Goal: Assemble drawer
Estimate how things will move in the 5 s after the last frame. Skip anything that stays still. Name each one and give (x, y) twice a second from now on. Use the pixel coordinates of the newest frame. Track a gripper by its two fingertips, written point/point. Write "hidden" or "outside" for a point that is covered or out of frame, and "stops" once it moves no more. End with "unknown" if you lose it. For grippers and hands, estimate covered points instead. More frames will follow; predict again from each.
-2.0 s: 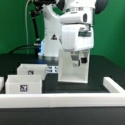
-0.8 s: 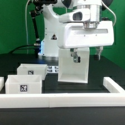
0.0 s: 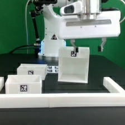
white drawer housing: (74, 65) (74, 65) (74, 65) (74, 65) (75, 65) (75, 65) (75, 66) (75, 70) (78, 74) (82, 74) (84, 74)
gripper: (79, 51)/(98, 50) (77, 44)/(96, 43) (78, 49)/(96, 48) (81, 54)/(98, 54) (88, 54)/(92, 54) (90, 54)/(91, 54) (89, 55)/(90, 55) (92, 59)/(93, 59) (96, 62)/(97, 62) (100, 62)/(101, 62) (102, 61)/(103, 61)

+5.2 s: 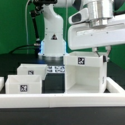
white drawer housing: (86, 74) (87, 73) (93, 74) (99, 74) (101, 76) stops
gripper: (104, 62)/(105, 61) (102, 61)/(104, 61) (100, 60)/(101, 60) (103, 62)/(103, 62) (105, 66)/(106, 67) (104, 66)/(108, 66) (100, 58)/(113, 57) (91, 52)/(109, 50) (79, 51)/(102, 48) (70, 51)/(93, 47) (40, 57)/(62, 53)

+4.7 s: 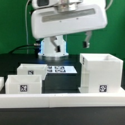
small white drawer with knob: (24, 86) (24, 86) (24, 86) (24, 86) (24, 86) (24, 86) (24, 86) (24, 86) (23, 86) (23, 85) (26, 83)
gripper: (59, 51)/(82, 48) (37, 58)/(59, 55) (32, 63)/(53, 60) (32, 65)/(53, 61) (29, 75)/(49, 71) (28, 80)/(48, 76) (25, 85)/(45, 83) (27, 87)/(46, 85) (36, 86)/(39, 86) (36, 86)/(38, 86) (39, 82)/(40, 82)

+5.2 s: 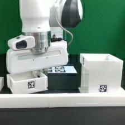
small white drawer with knob: (27, 82) (31, 82) (35, 84) (42, 84) (49, 84) (55, 84) (61, 85) (66, 85) (68, 86) (72, 87) (72, 88)
gripper: (39, 81)/(40, 81) (40, 81)/(41, 81) (38, 81)/(39, 81) (38, 82)/(38, 81) (41, 83)/(41, 82) (47, 83)/(47, 82) (50, 84)/(50, 83) (57, 84)/(57, 84) (59, 84)/(58, 84) (62, 86)/(62, 85) (63, 86)/(63, 86)

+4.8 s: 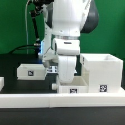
small white drawer with knob: (72, 88) (73, 87) (74, 88) (75, 88) (75, 88) (76, 88) stops
gripper: (62, 86)/(61, 85) (63, 86)/(63, 86) (65, 86)/(65, 86) (64, 87)/(64, 86) (66, 87)/(66, 87) (65, 87)/(65, 87) (67, 88)/(64, 83) (66, 78)/(63, 72) (54, 81)/(52, 73) (48, 83)/(45, 75) (46, 88)/(44, 78)

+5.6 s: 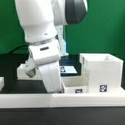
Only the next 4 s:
small white drawer with knob: (77, 88) (77, 88) (78, 88) (86, 88) (91, 88) (97, 88) stops
gripper: (55, 95)/(53, 85) (58, 96)/(56, 85) (60, 96)/(58, 86) (69, 95)/(65, 85) (71, 95)/(66, 86) (80, 93)/(74, 86) (70, 95)/(65, 86) (50, 91)/(48, 82) (35, 75)/(36, 70)

